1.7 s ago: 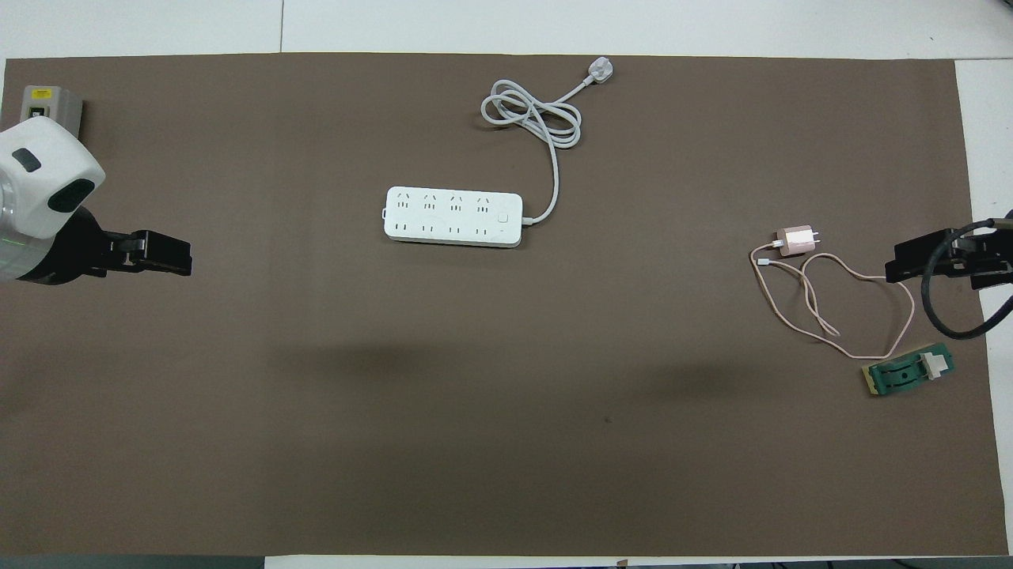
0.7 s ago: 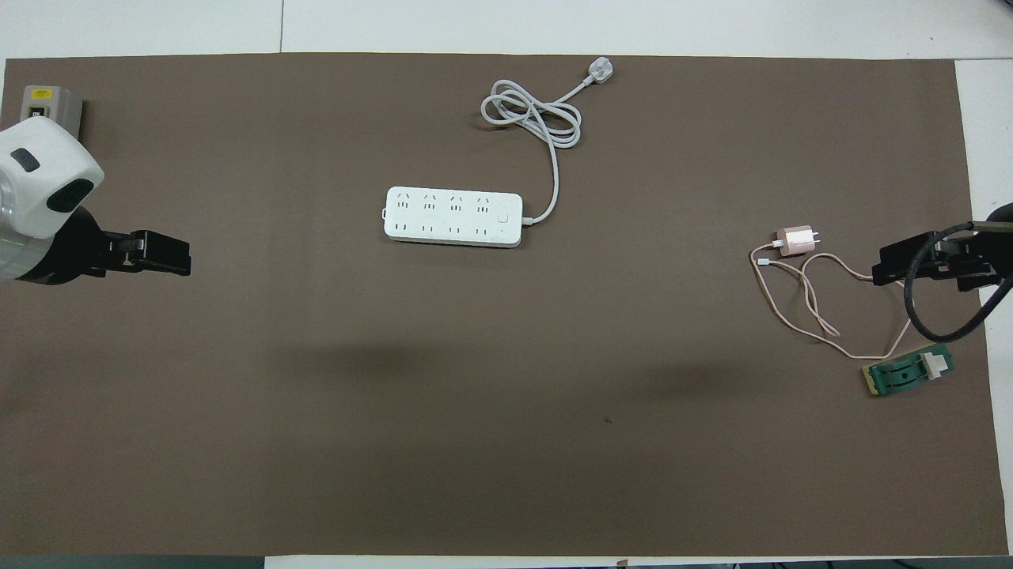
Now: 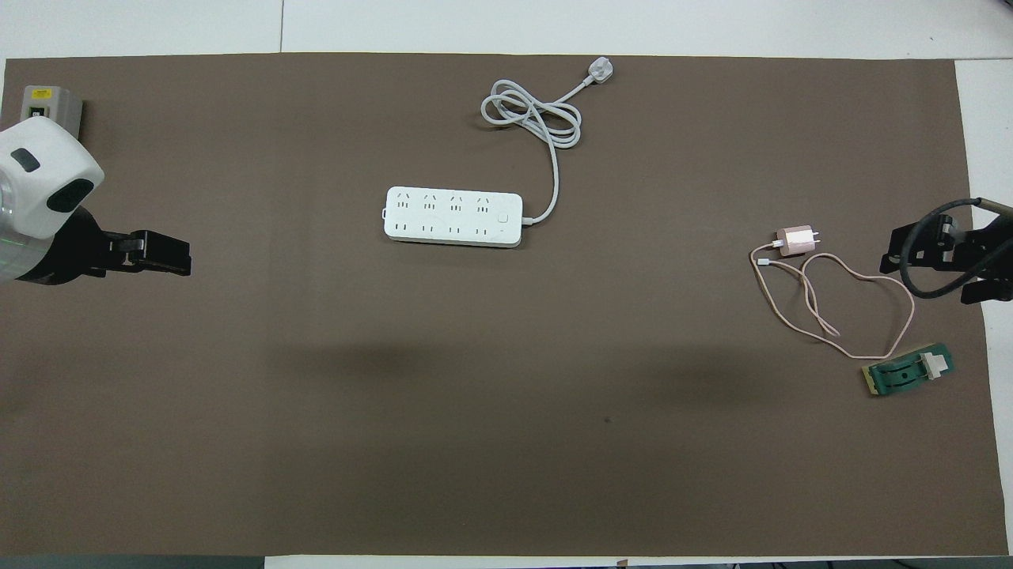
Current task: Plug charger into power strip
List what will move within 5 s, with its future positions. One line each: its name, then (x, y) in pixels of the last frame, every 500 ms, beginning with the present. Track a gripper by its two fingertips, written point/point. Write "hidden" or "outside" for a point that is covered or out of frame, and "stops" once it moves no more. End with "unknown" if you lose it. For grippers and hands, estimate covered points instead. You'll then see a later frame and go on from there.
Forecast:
robot's right gripper: (965, 293)/(888, 265) (917, 289)/(856, 241) (860, 282)/(824, 224) (839, 272)/(814, 215) (826, 259)/(809, 204) (845, 258)/(830, 202) (828, 257)/(818, 201) (813, 264)/(806, 209) (804, 266)/(791, 211) (805, 268)/(787, 215) (811, 273)/(795, 221)

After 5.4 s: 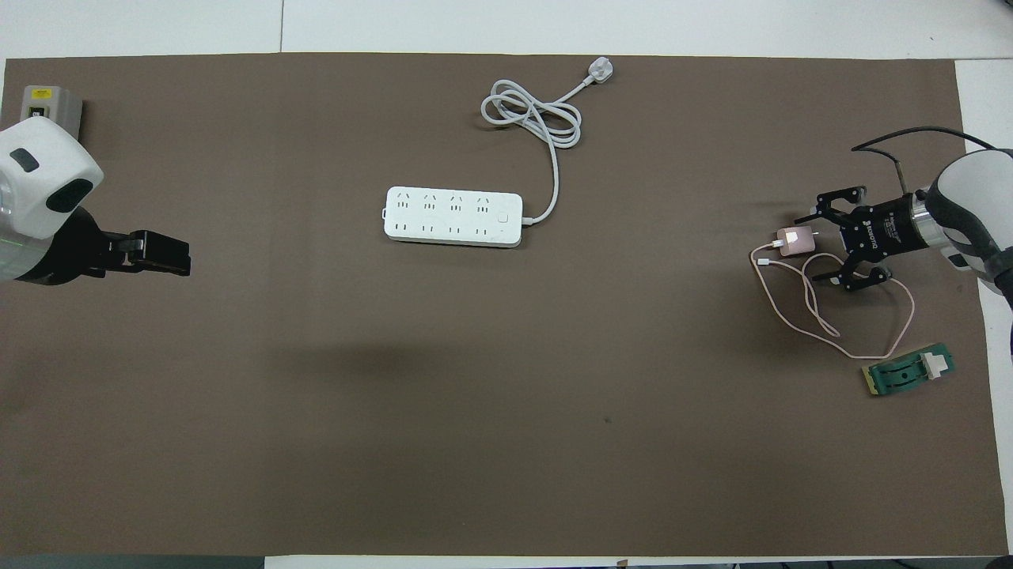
pink charger with cable: (796, 240) (796, 245) (792, 249) (769, 229) (703, 212) (624, 220) (555, 244) (514, 271) (503, 281) stops
robot's left gripper: (181, 265)/(101, 268) (181, 266)/(101, 268) (181, 266)/(101, 268) (180, 266)/(100, 269) (178, 266)/(97, 269) (153, 267)/(73, 271) (162, 272)/(88, 274) (234, 246)/(178, 256) (262, 270)/(207, 265) (285, 268)/(236, 259) (341, 257)/(316, 269)
robot's right gripper: (814, 275)/(797, 223) (807, 270)/(794, 229) (797, 260)/(789, 234) (778, 241)/(771, 214) (709, 227)/(702, 197) (626, 234)/(621, 202) (551, 261)/(549, 228) (512, 289)/(512, 254) (501, 307)/(499, 272) stops

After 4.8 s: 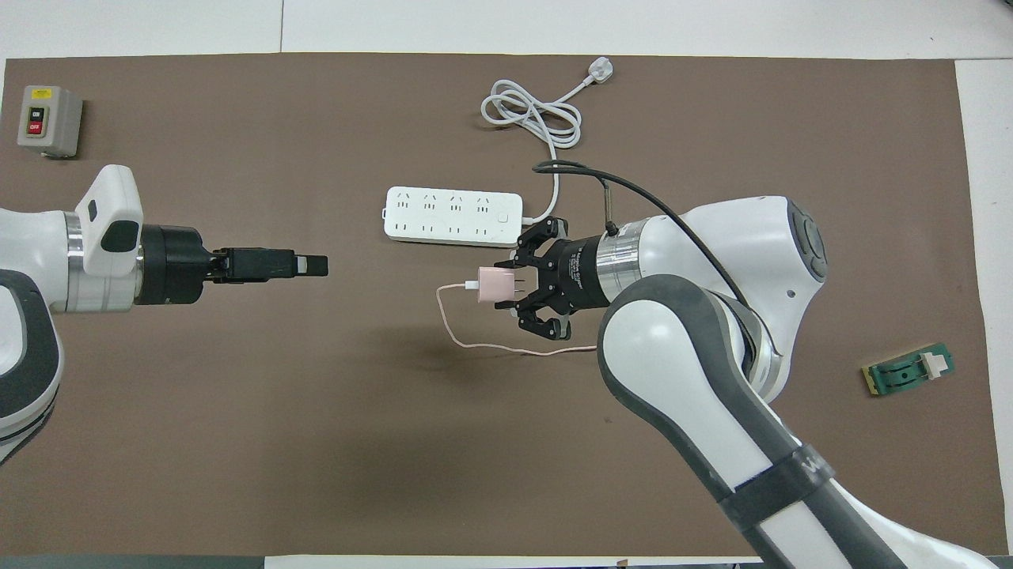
pink charger with cable: (497, 284) (499, 287) (494, 292) (488, 297) (486, 296) (486, 292) (486, 285) (481, 284) (481, 286) (481, 286) (464, 279)
robot's left gripper: (321, 264)/(287, 267) (365, 244)/(350, 264) (432, 238)/(424, 257) (449, 244)/(440, 260) (450, 259)/(445, 272) (451, 273)/(446, 286) (469, 280)/(463, 291) (478, 282)/(470, 292) (481, 283)/(474, 290) (482, 285)/(479, 287) (478, 279)/(473, 280)
robot's right gripper: (500, 303)/(500, 269) (502, 306)/(502, 271) (496, 314)/(495, 280) (490, 317)/(489, 283) (490, 314)/(489, 280) (489, 313)/(489, 278) (489, 302)/(490, 267) (483, 302)/(485, 268) stops

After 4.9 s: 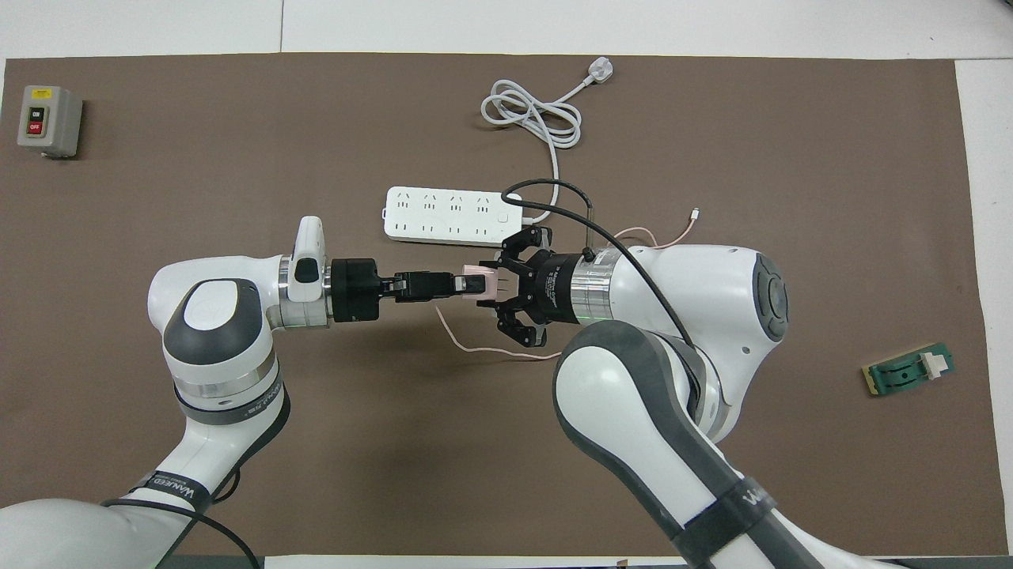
pink charger with cable: (480, 283) (373, 256) (286, 229) (248, 215) (260, 220) (292, 226) (334, 212) (365, 203) (381, 204) (393, 208) (396, 212)
robot's left gripper: (481, 280)/(476, 281) (367, 241)/(354, 247) (275, 219)/(253, 228) (248, 198)/(230, 217) (235, 203)/(222, 228) (301, 212)/(296, 236) (350, 202)/(346, 224) (359, 195)/(357, 215) (380, 196)/(377, 216) (389, 198)/(387, 218) (390, 204)/(388, 223)
robot's right gripper: (482, 300)/(484, 266) (487, 321)/(489, 253) (517, 326)/(503, 263) (669, 309)/(627, 266) (811, 291)/(749, 275) (868, 284)/(799, 273) (892, 269)/(821, 260) (967, 257)/(892, 244) (977, 249)/(900, 242) stops

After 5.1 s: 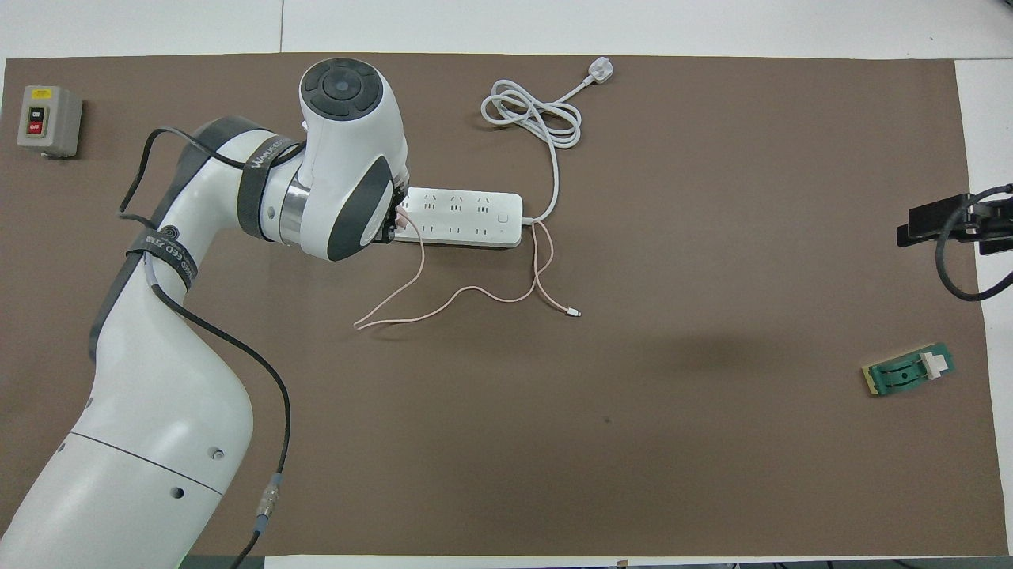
robot's left gripper: (391, 205)/(389, 224) (395, 207)/(393, 226) (394, 207)/(392, 226) (394, 209)/(392, 228) (395, 212)/(393, 231) (397, 213)/(394, 232) (399, 215)/(397, 234) (405, 218)/(403, 236) (405, 218)/(402, 236) (375, 189)/(369, 236) (351, 169)/(331, 232)

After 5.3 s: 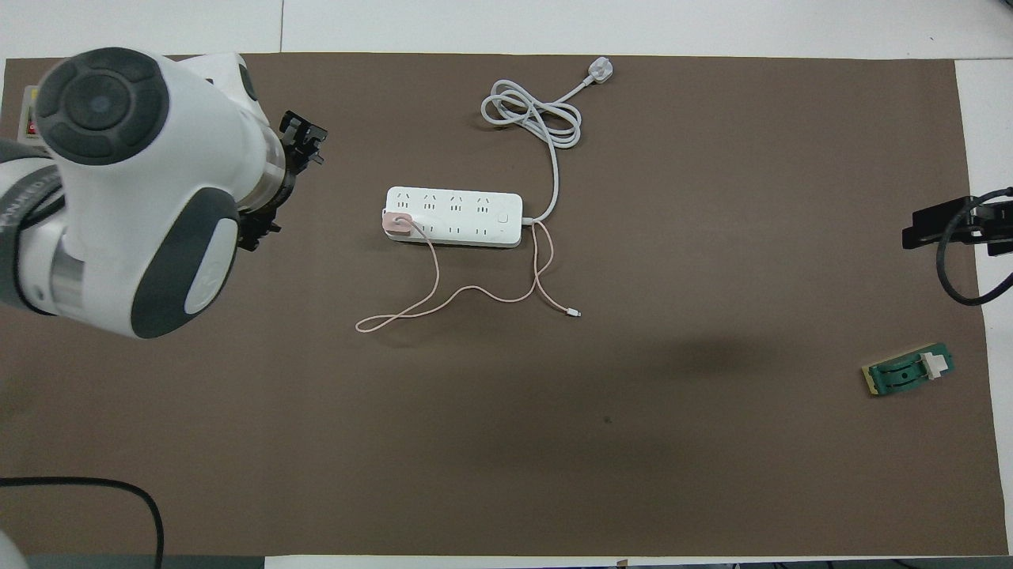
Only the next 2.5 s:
robot's left gripper: (308, 160)/(269, 222) (186, 192)/(105, 227) (92, 266)/outside (29, 289)/outside (45, 282)/outside (50, 274)/outside

